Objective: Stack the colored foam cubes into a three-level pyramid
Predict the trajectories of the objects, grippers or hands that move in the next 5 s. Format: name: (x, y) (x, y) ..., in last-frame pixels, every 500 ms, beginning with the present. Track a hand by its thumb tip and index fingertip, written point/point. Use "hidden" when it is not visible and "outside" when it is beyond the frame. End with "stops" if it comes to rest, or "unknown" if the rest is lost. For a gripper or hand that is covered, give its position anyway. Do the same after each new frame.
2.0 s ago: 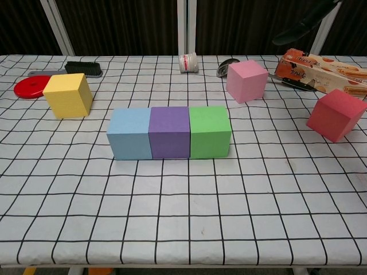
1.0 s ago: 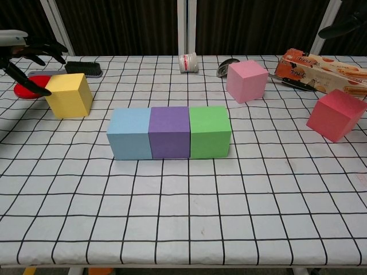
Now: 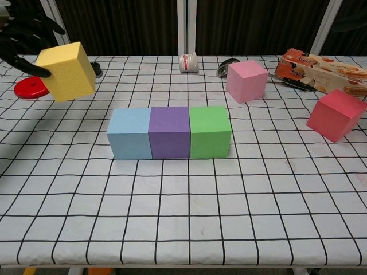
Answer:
yellow foam cube: (67, 72) (95, 70) (131, 82) (147, 89) (150, 98) (149, 100) (147, 101) (145, 101) (143, 102) stops
left robot hand: (50, 74)/(64, 33) (80, 74)/(92, 25) (116, 87)/(130, 37) (134, 94)/(145, 44) (138, 104)/(153, 51) (136, 105)/(154, 55) (134, 107)/(153, 57) (131, 106)/(151, 57) (130, 107)/(150, 59) (130, 109)/(150, 63) (127, 113)/(151, 65)
right robot hand: (333, 28)/(338, 0) (348, 24)/(353, 0) (346, 30)/(353, 0) (348, 33)/(354, 0) (355, 33)/(361, 0) (354, 36)/(361, 0) (354, 40)/(361, 0) (352, 43)/(360, 0) (351, 43)/(359, 0) (351, 45)/(359, 0) (351, 46)/(359, 1)

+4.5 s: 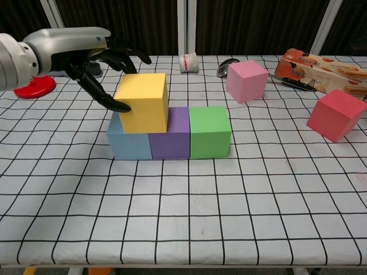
red foam cube: (337, 115) (337, 115) (337, 115) (337, 115) (337, 115) (335, 107) (323, 86) (292, 69) (229, 74) (214, 85) (203, 95)
left robot hand: (130, 109)/(150, 63) (127, 113)/(151, 65) (99, 120)/(126, 69) outside outside outside outside outside outside outside outside
right robot hand: (351, 45)/(359, 0) (351, 46)/(359, 1) (353, 49)/(360, 5) (359, 63)/(358, 20) (366, 106)/(340, 61) (358, 113)/(316, 63) (338, 89)/(313, 35) (302, 68)/(293, 15) (231, 73)/(207, 15) (214, 85)/(190, 26) (202, 95)/(179, 38)

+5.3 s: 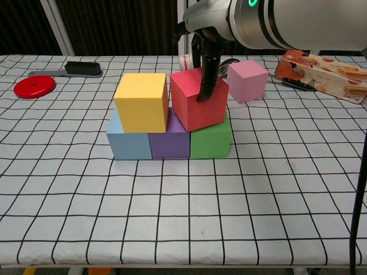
red foam cube: (198, 99) (197, 103) (197, 103) (197, 103) (197, 103) (197, 103) (199, 100) (210, 88) (204, 92) (199, 96) (194, 99)
right robot hand: (198, 100)/(175, 42) (197, 101)/(173, 42) (233, 76)/(208, 13) (236, 89)/(206, 28) (231, 99)/(195, 38) (219, 105)/(182, 45) (216, 98)/(183, 37) (227, 87)/(198, 21) (216, 93)/(201, 24) (209, 97)/(200, 28) (203, 99)/(195, 33)

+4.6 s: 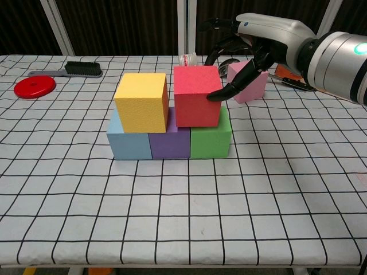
red foam cube: (198, 96) (193, 100) (188, 103) stops
right robot hand: (208, 97)/(200, 29) (202, 100)/(194, 34) (198, 103)/(190, 40) (197, 101)/(190, 38) (194, 103)/(188, 40) (193, 104)/(186, 42) (199, 94)/(189, 32) (247, 73)/(235, 20) (274, 73)/(259, 30) (262, 82)/(244, 45) (247, 78)/(228, 42)

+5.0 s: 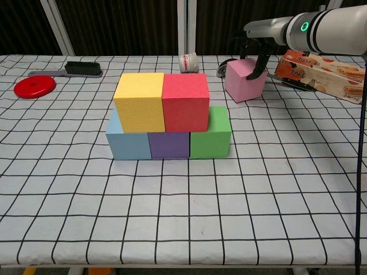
pink foam cube: (245, 80) (251, 74) (267, 101) (265, 107) (265, 110) (265, 110) (265, 109) (268, 98) (273, 53) (240, 16) (202, 23)
right robot hand: (247, 78)/(228, 42) (253, 73)/(233, 32) (266, 97)/(252, 58) (268, 103)/(249, 63) (281, 106)/(250, 66) (288, 109)/(250, 69) (283, 110)/(248, 70) (285, 97)/(253, 52) (293, 48)/(264, 5) (263, 1)/(234, 0) (220, 4)/(200, 0)

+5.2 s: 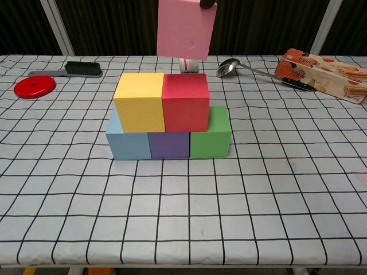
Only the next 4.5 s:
pink foam cube: (186, 26) (177, 32) (165, 43) (154, 50) (152, 59) (152, 62) stops
right robot hand: (203, 6)/(186, 0) (192, 15)/(175, 0) (179, 29)/(165, 0) (169, 37)/(158, 0) (165, 46)/(155, 0) (165, 50)/(156, 0) (167, 52)/(157, 0) (167, 50)/(158, 0) (170, 49)/(160, 0) (177, 34)/(165, 0)

